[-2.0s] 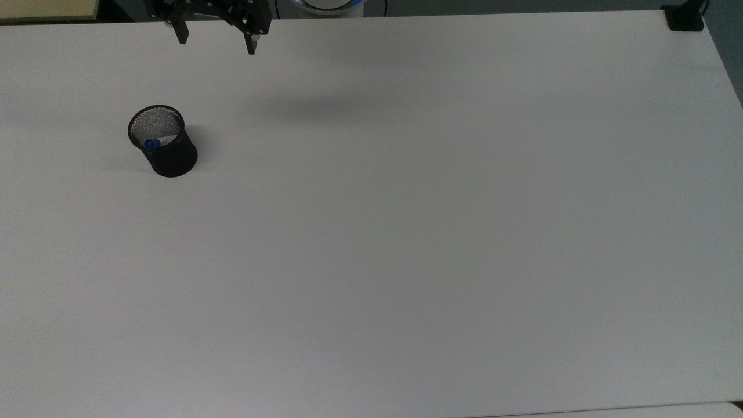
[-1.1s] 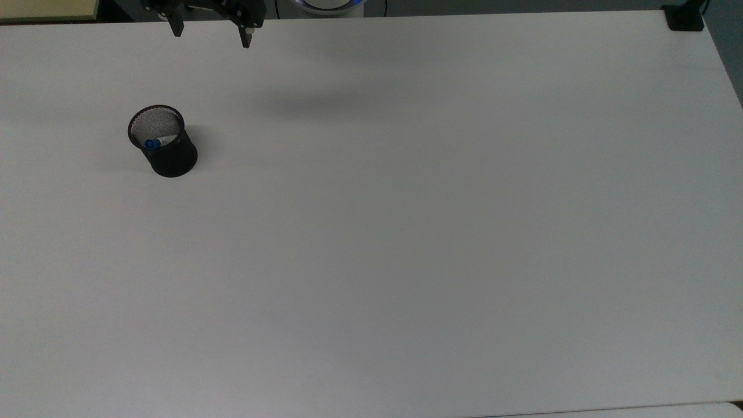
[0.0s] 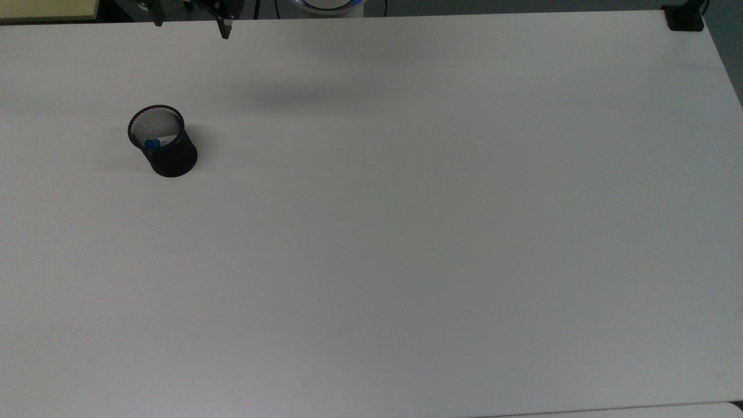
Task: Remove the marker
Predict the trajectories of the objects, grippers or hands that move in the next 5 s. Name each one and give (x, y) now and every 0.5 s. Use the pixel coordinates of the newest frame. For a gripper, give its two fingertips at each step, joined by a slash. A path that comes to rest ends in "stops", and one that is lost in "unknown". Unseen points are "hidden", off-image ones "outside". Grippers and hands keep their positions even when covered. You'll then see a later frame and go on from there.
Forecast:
gripper: (164, 22)/(225, 35) (160, 21)/(221, 34) (141, 15)/(201, 27) (102, 63)/(161, 76) (87, 80)/(144, 90) (116, 124)/(162, 130) (135, 147)/(173, 150) (125, 144)/(160, 145) (128, 143)/(164, 144) (142, 144)/(166, 144) (149, 144)/(160, 144)

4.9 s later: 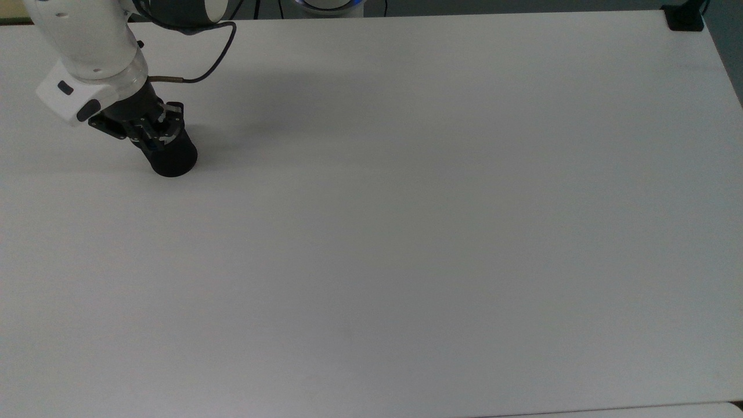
white marker with blue cap: (166, 142) (159, 132) (142, 113) (193, 67) hidden hidden hidden hidden hidden (236, 112) (228, 114)
gripper: (149, 144)/(160, 144) (136, 133)/(146, 132) (115, 110)/(126, 110) (162, 56)/(173, 54) (259, 80)/(268, 78) (272, 107)/(280, 104) (267, 108)/(276, 105) (256, 129)/(286, 121) (206, 98)/(262, 93) (144, 3)/(209, 8) (155, 8)/(218, 13)

